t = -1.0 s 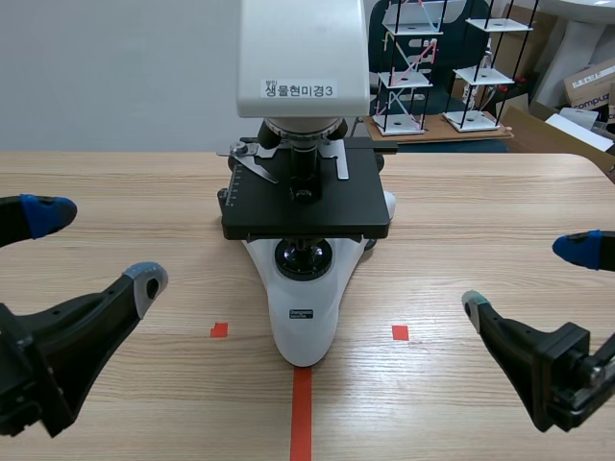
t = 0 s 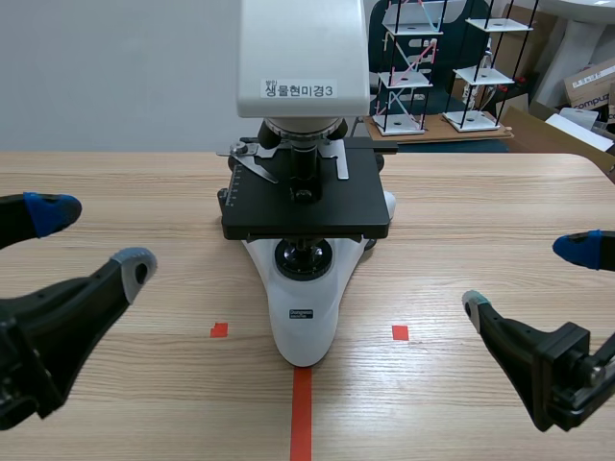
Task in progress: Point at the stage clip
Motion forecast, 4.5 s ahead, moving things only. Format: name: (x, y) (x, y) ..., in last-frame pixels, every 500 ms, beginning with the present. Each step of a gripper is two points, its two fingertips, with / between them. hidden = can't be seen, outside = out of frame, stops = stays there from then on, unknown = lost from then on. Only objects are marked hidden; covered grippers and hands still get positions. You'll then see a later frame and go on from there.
robot's left gripper: (75, 214)/(135, 253) (93, 207)/(93, 207) (52, 132)/(52, 132) (135, 138)/(135, 138) (174, 127)/(174, 127) (198, 139)/(198, 139) stops

